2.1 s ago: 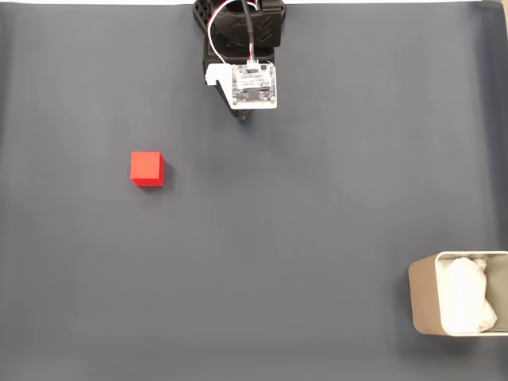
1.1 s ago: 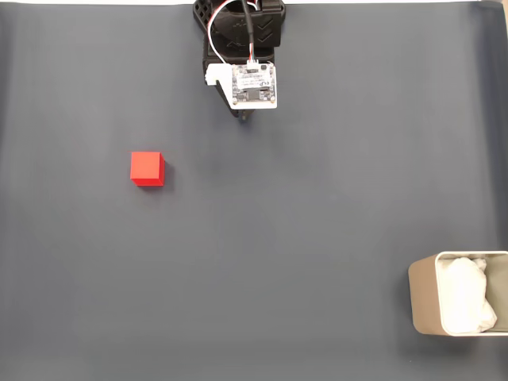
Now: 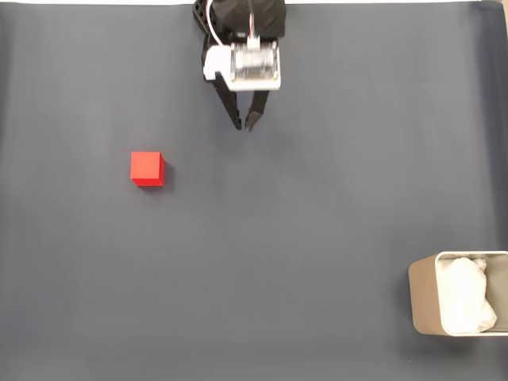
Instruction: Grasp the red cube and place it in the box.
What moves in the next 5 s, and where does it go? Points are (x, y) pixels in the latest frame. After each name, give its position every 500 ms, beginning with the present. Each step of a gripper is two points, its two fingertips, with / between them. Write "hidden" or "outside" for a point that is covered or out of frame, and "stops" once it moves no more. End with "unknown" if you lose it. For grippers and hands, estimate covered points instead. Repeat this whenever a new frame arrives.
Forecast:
black robot gripper: (240, 129)/(248, 130) (217, 123)/(226, 125) (194, 118)/(204, 121) (151, 117)/(167, 127) (117, 123)/(148, 145) (106, 137)/(148, 165) (114, 144)/(162, 169) (121, 150)/(174, 174) (120, 155)/(176, 179) (123, 158)/(179, 184) (127, 160)/(181, 188)

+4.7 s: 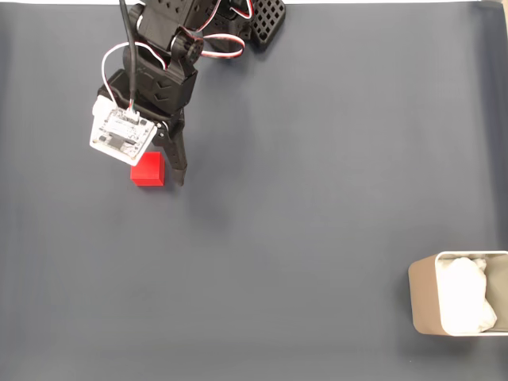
red cube: (148, 168) (148, 168) (148, 169) (152, 170) (157, 171) (158, 171) (171, 185) (193, 209) (265, 227) (355, 243) (419, 265)
black robot gripper: (125, 159)/(180, 186) (128, 161)/(182, 189) (130, 162)/(184, 191) (136, 164)/(190, 192) (141, 167)/(191, 190) (142, 167)/(181, 184) (155, 183)/(190, 195) (176, 208)/(214, 216) (244, 229)/(286, 226) (333, 251)/(375, 232) (395, 276)/(437, 250)

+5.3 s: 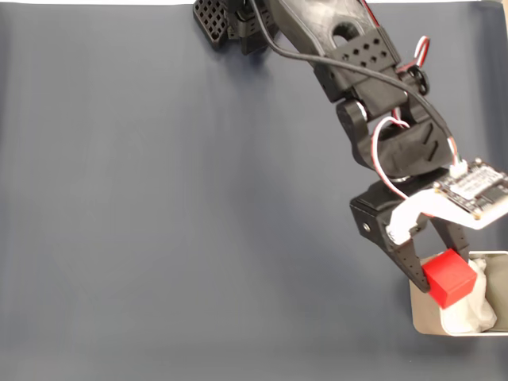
red cube: (449, 279) (475, 279) (486, 283) (484, 289) (482, 290) (477, 291) (460, 294) stops
black robot gripper: (425, 291)/(466, 264) (453, 291)/(490, 263) (463, 298)/(499, 268) (462, 302)/(498, 272) (460, 302)/(496, 273) (460, 303)/(496, 271) (468, 306)/(506, 260) (467, 306)/(506, 260) (467, 306)/(506, 260) (392, 319)/(420, 292) (285, 313)/(294, 312)

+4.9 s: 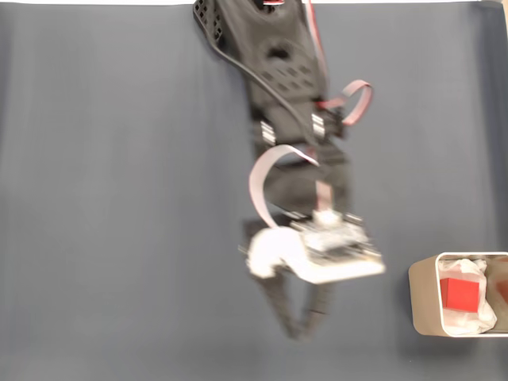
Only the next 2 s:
black robot gripper: (292, 337)/(302, 335) (255, 221)/(265, 221) (238, 151)/(246, 153) (237, 117)/(244, 119) (237, 117)/(244, 120)

